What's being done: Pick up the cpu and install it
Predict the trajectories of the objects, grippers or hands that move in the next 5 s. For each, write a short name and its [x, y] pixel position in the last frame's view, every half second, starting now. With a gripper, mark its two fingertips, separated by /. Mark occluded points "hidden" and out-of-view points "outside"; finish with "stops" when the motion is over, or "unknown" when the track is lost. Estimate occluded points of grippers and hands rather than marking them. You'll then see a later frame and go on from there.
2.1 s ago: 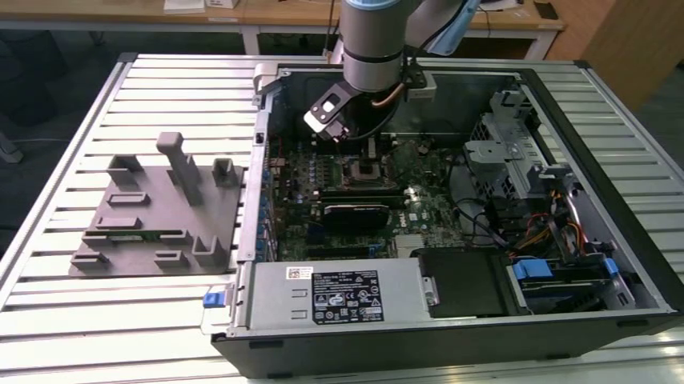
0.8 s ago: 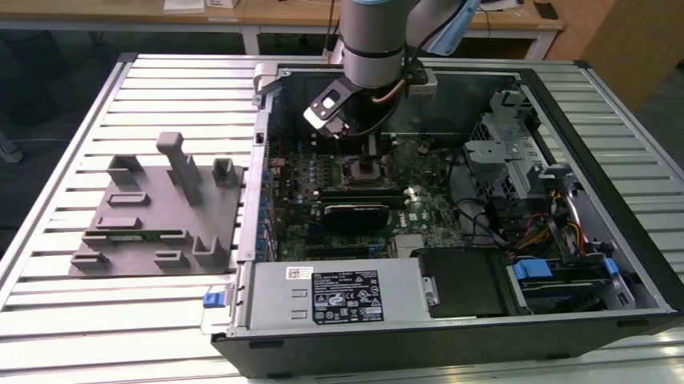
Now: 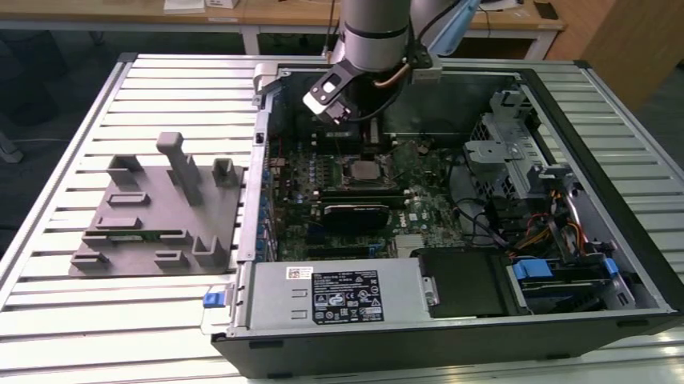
gripper: [367, 160]/[367, 160] [368, 153]/[368, 152] [369, 147]/[369, 147] [369, 147]/[369, 147] [369, 146]/[369, 145] [369, 145]/[369, 145] [374, 145]/[374, 145] [385, 145]/[385, 145] [398, 145]/[398, 144] [410, 144]/[410, 144] [418, 144]/[418, 144]

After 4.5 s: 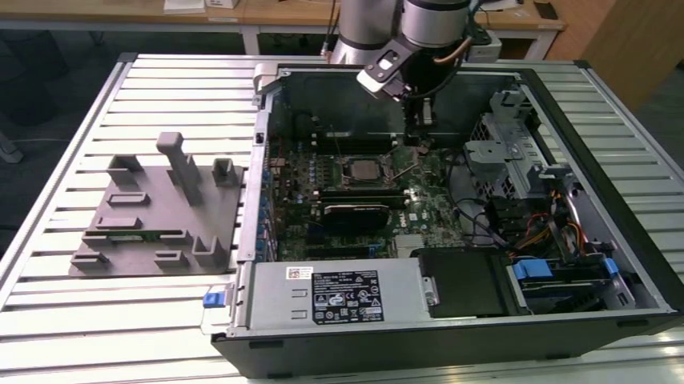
metal CPU socket load plate: [403, 159] [403, 159] [403, 159] [403, 159] [403, 159] [403, 159] [403, 159] [401, 158] [396, 157] [390, 155] [381, 159]
gripper: [410, 144]/[410, 144] [418, 144]/[418, 144] [425, 144]/[425, 144] [428, 146]/[427, 145] [427, 149]/[427, 149] [426, 153]/[426, 152] [426, 153]/[426, 153] [421, 153]/[421, 153] [414, 153]/[414, 153] [405, 153]/[405, 153] [394, 153]/[394, 153]

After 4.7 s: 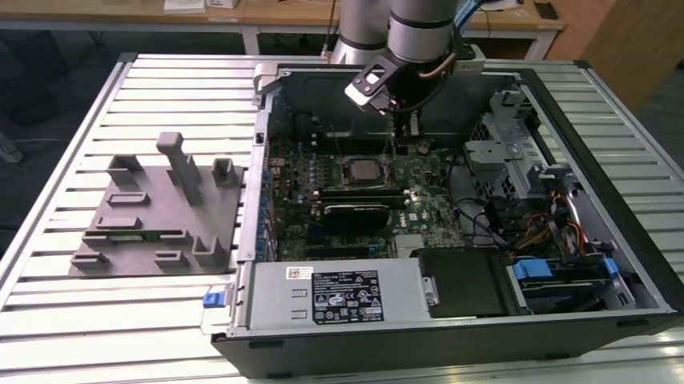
metal CPU socket load plate: [387, 155] [377, 161] [367, 168] stops
gripper: [400, 153]/[400, 153] [390, 153]/[390, 153] [383, 153]/[383, 153] [380, 154]/[380, 154] [377, 156]/[377, 156] [373, 159]/[373, 159] [369, 162]/[368, 162] stops

